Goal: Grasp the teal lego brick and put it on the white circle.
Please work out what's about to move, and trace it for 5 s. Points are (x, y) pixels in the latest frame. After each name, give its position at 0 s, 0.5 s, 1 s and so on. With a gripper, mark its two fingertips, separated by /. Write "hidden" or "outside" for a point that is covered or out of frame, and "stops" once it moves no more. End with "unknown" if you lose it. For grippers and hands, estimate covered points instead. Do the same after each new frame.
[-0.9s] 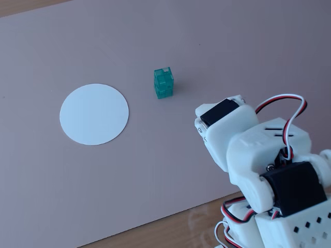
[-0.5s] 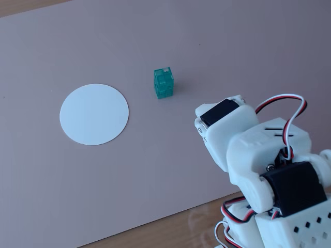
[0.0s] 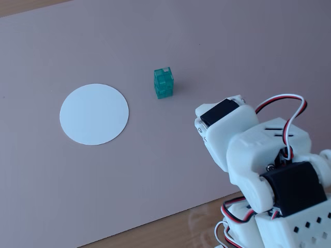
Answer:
teal lego brick: (163, 83) (163, 83) (163, 83) (163, 83) (163, 83) (163, 83) (163, 83) (164, 84) (161, 83) (129, 50) (91, 77)
gripper: (202, 117)/(202, 117) (202, 117)/(202, 117) (202, 117)/(202, 117) (199, 118)/(199, 118) (192, 94)/(192, 94) (175, 74)/(175, 74) (171, 78)/(151, 51) (171, 89)/(156, 70) (169, 93)/(164, 86) (140, 50)/(135, 41) (88, 80)/(79, 73)

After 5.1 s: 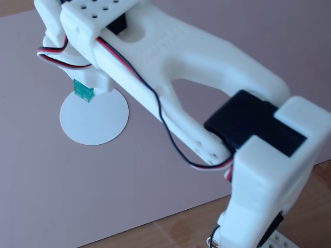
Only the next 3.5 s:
teal lego brick: (83, 86) (95, 101) (95, 103) stops
gripper: (92, 88)/(84, 82) (103, 105)/(96, 100) (104, 112)/(87, 101) (88, 90)/(70, 77) (139, 22)/(139, 22) (194, 38)/(194, 38) (201, 86)/(201, 86) (200, 112)/(200, 112)

